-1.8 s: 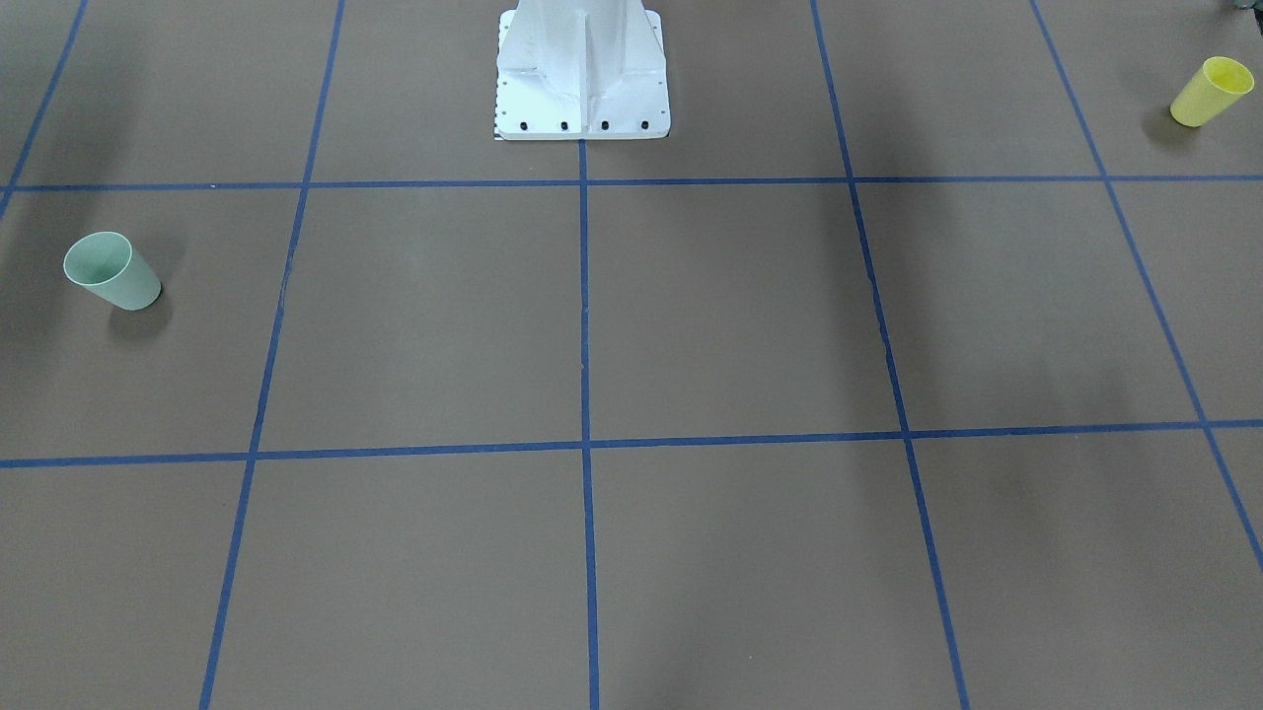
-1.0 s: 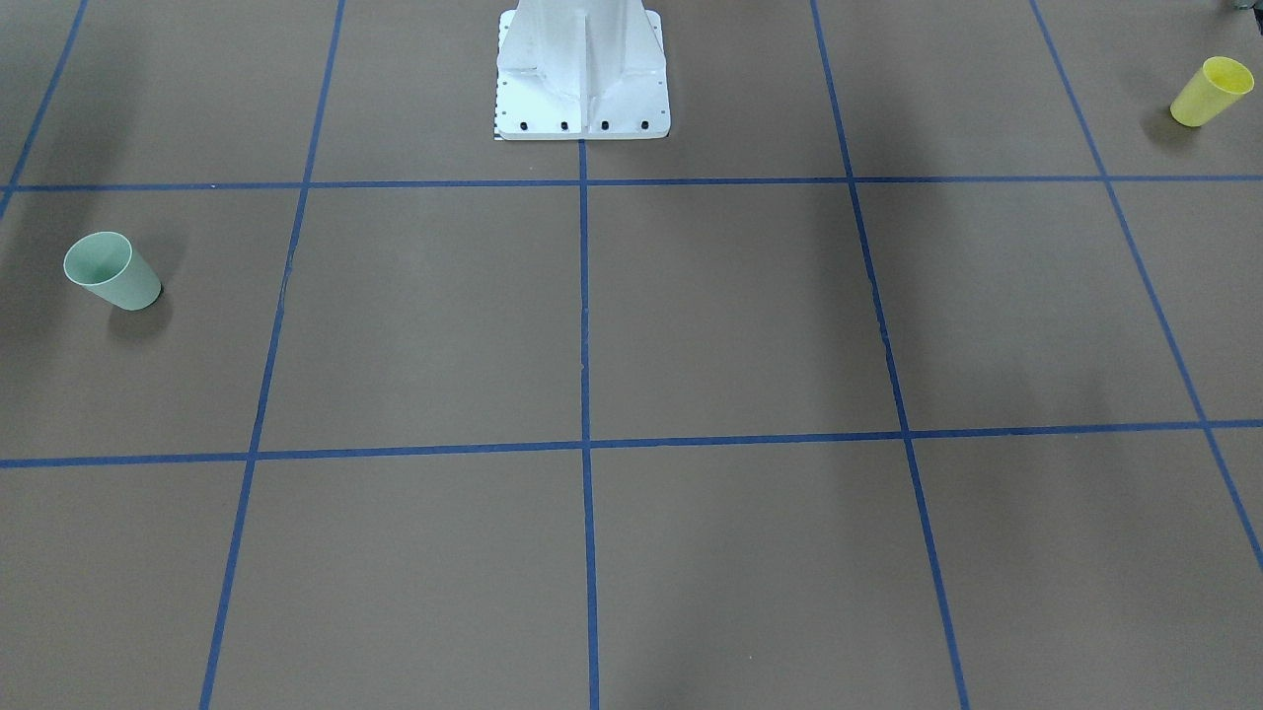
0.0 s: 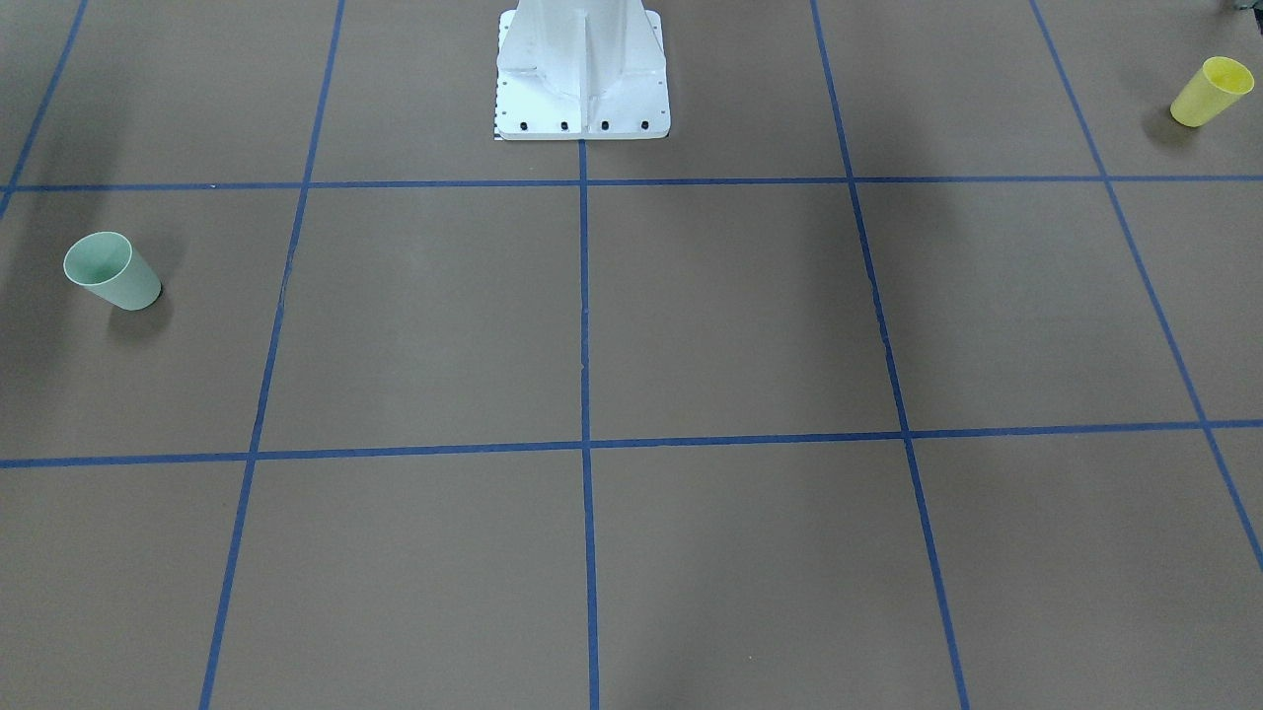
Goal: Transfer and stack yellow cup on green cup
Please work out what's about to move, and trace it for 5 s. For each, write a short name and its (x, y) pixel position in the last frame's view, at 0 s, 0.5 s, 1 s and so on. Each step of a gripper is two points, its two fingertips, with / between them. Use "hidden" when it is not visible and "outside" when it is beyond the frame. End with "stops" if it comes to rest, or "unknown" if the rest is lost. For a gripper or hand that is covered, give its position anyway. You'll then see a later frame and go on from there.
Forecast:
robot's left gripper: outside outside outside outside outside outside outside outside outside (1209, 73)/(1243, 122) (1179, 91)/(1218, 132)

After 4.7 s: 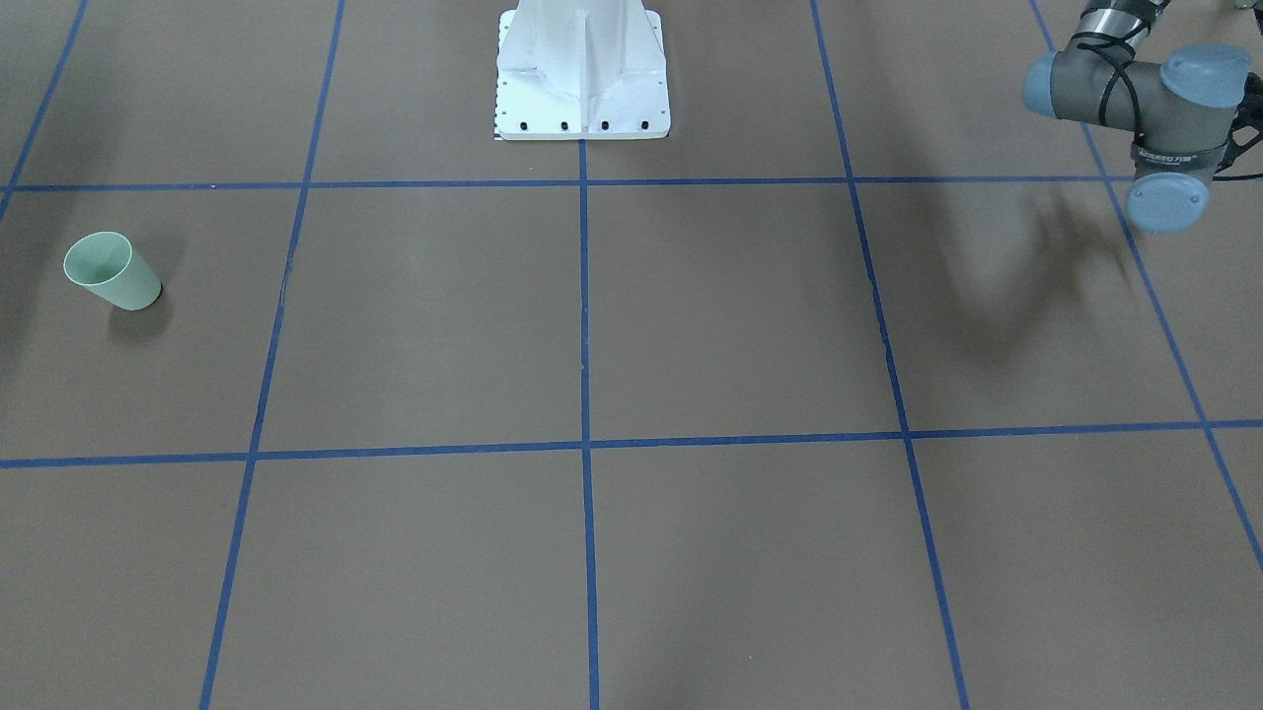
robot's left gripper: (1185, 80)/(1221, 126) (1180, 93)/(1221, 132) (1181, 89)/(1225, 124) (1189, 72)/(1233, 105) (1194, 71)/(1239, 103) (1205, 71)/(1251, 101) (1207, 70)/(1253, 99) (1208, 69)/(1250, 95) (1215, 67)/(1246, 89) (1247, 41)/outside outside

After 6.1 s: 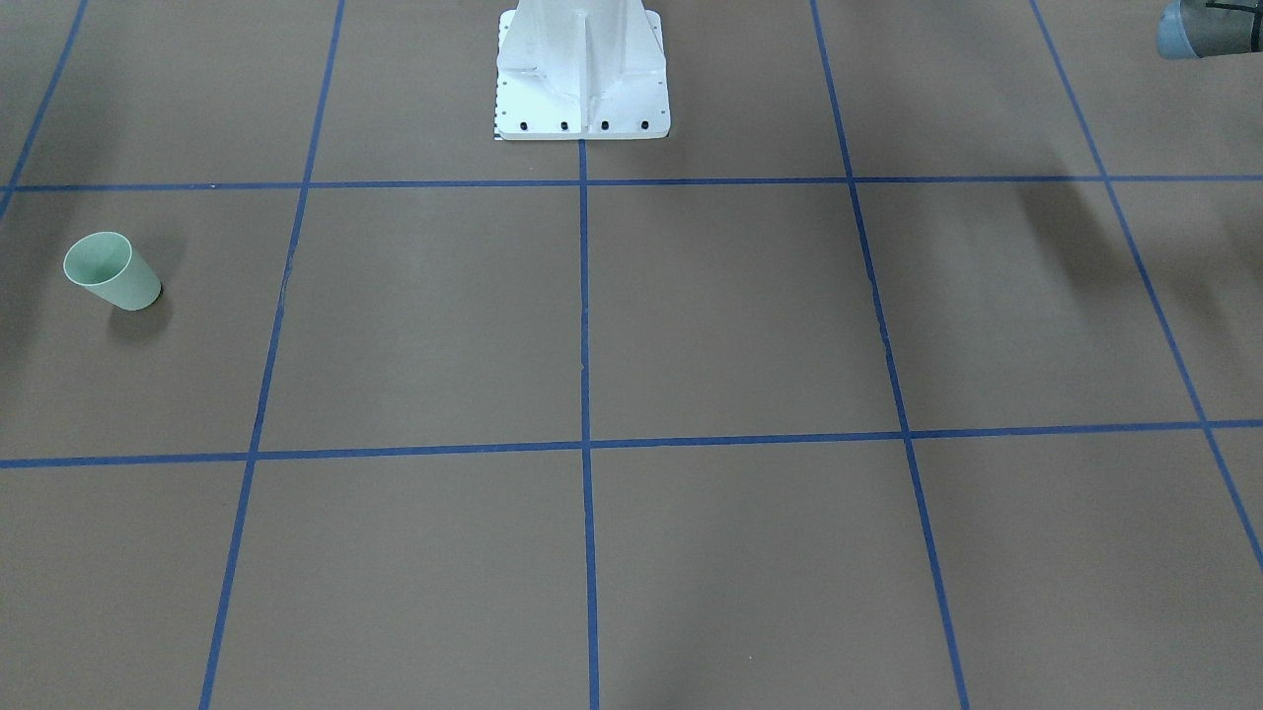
yellow cup: hidden hidden hidden hidden hidden (827, 325) (763, 282) (677, 223) (614, 184) (616, 197) (614, 197)
robot's left gripper: outside outside outside outside outside (937, 407)/(867, 378) (687, 297)/(647, 251) (609, 223)/(593, 171) (606, 228)/(591, 176) (609, 241)/(592, 189) (608, 241)/(591, 189)
robot's right gripper: outside outside outside outside outside outside outside outside (125, 254)/(47, 303) (385, 232)/(310, 265) (513, 193)/(436, 222)

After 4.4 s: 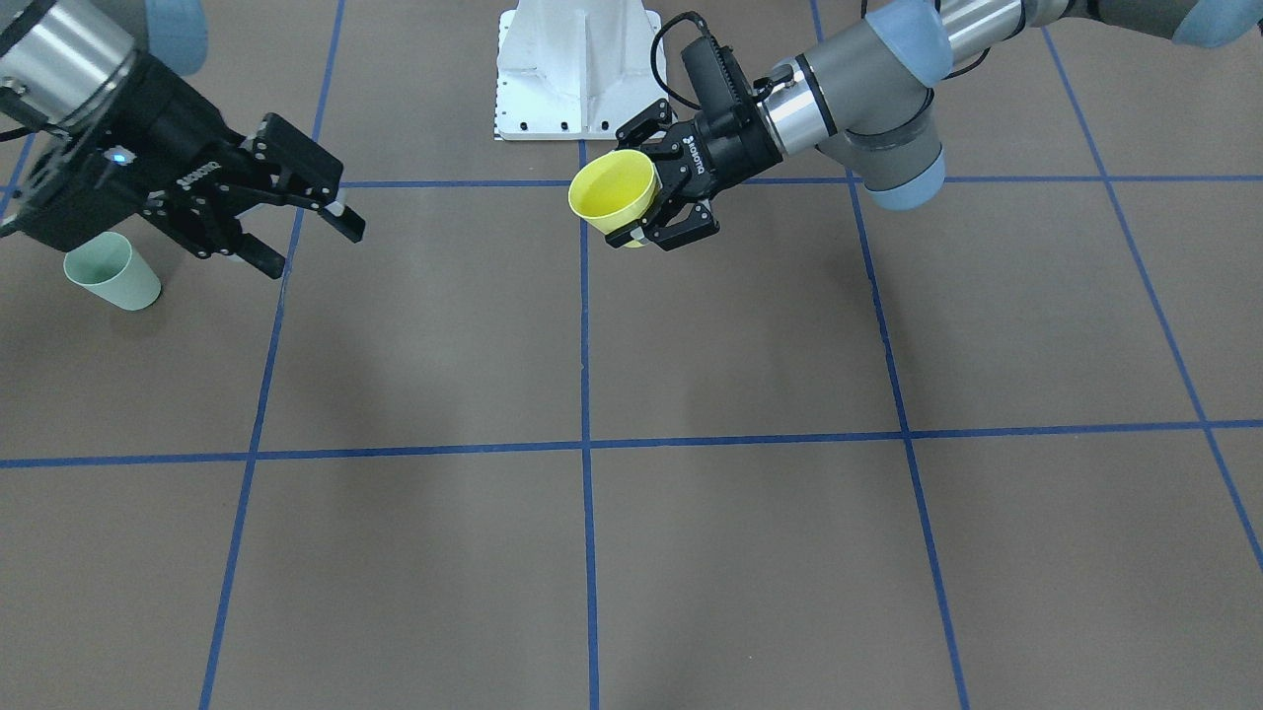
robot's right gripper: (356, 237)/(281, 272) (501, 197)/(423, 226) (563, 176)/(486, 206) (589, 168)/(513, 199) (604, 166)/(527, 194) (608, 173)/(535, 200) (606, 176)/(534, 204) (606, 175)/(535, 204) (605, 180)/(536, 207) (610, 200)/(552, 223) (609, 204)/(579, 216)

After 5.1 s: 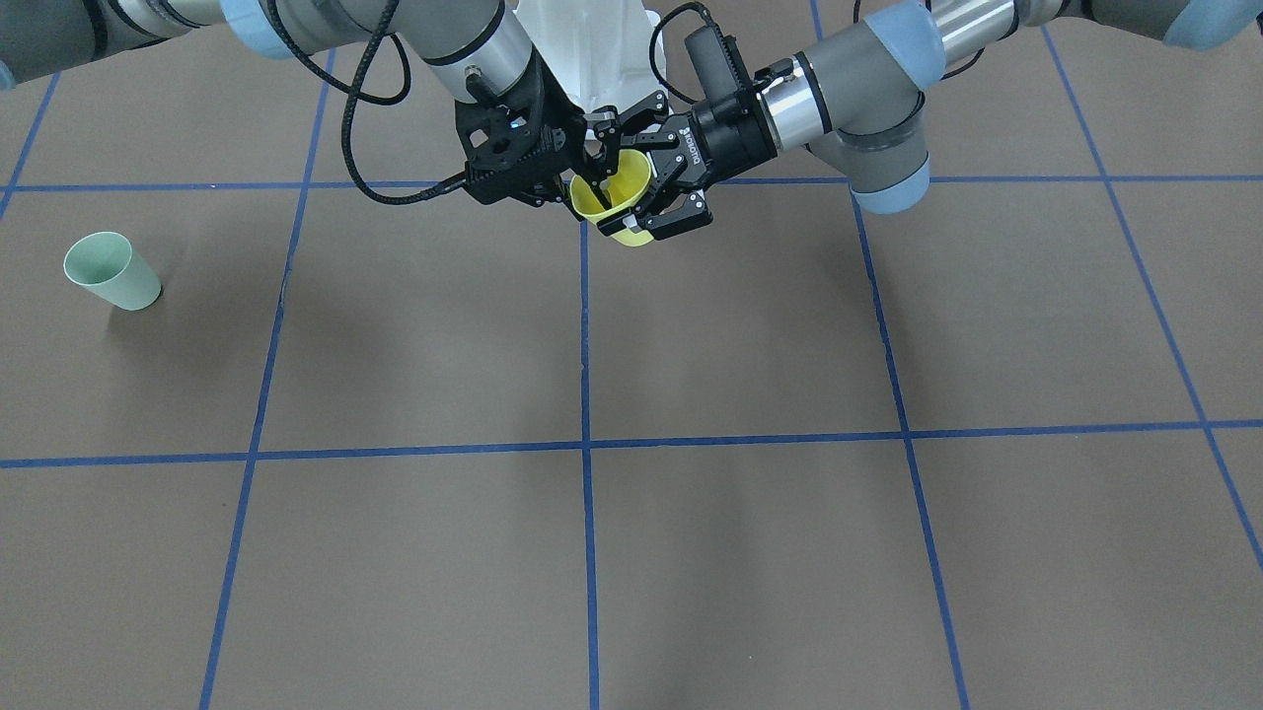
yellow cup: (616, 195) (618, 193) (601, 203) (545, 237) (489, 270) (410, 296) (277, 301) (202, 284) (132, 264) (62, 245) (58, 241)
robot's left gripper: (600, 228)/(584, 177) (601, 226)/(585, 175) (607, 230)/(587, 165) (608, 228)/(587, 158) (613, 232)/(590, 162) (686, 290)/(648, 218) (955, 395)/(887, 338) (1222, 422)/(1130, 372) outside outside outside
robot's right gripper: (607, 205)/(583, 215) (606, 204)/(583, 214) (588, 214)/(585, 215) (575, 223)/(572, 224) (491, 276)/(487, 277) (377, 306)/(374, 306) (238, 310)/(234, 311) (151, 283)/(147, 284) (53, 256)/(49, 257) (17, 250)/(14, 251) (14, 258)/(10, 259)

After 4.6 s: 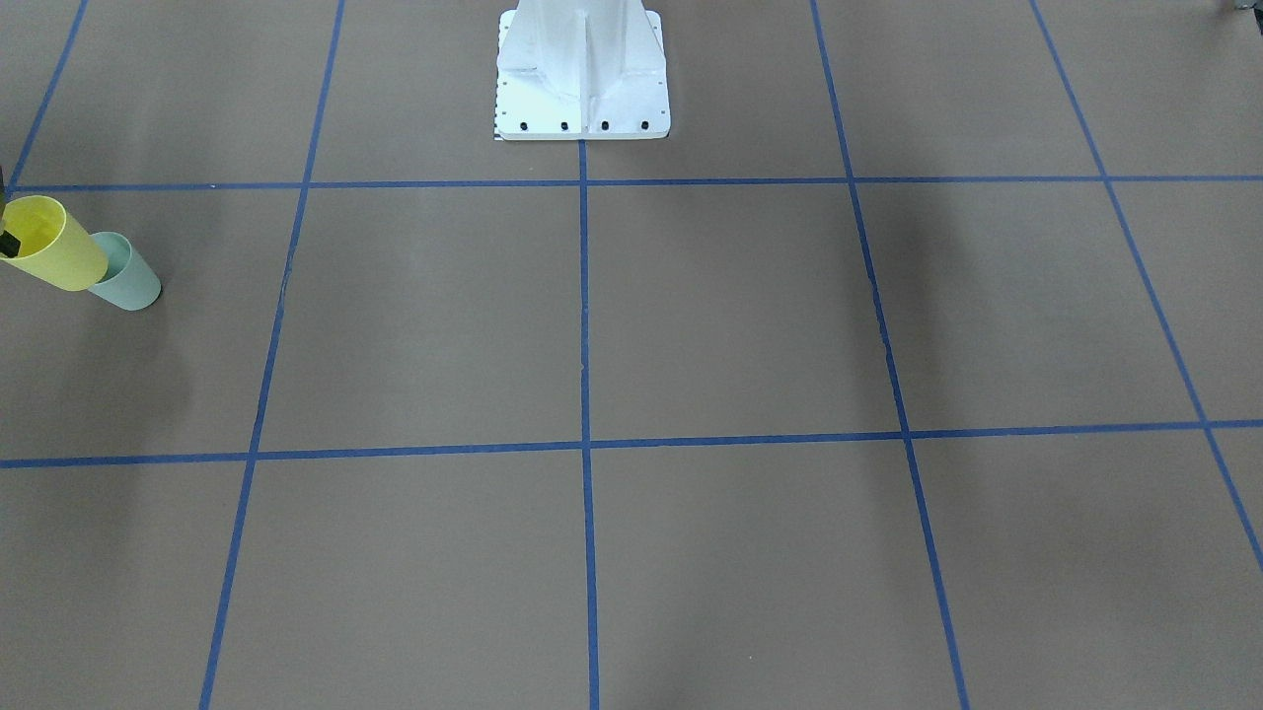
yellow cup: (53, 243) (59, 241) (64, 239) (71, 238) (78, 237) (87, 244) (97, 258) stops
robot's right gripper: (16, 253)/(13, 254) (13, 256)/(10, 257) (23, 247)/(19, 248) (37, 246)/(33, 247) (43, 244)/(40, 244) (63, 242)/(35, 248) (43, 250)/outside outside outside stops

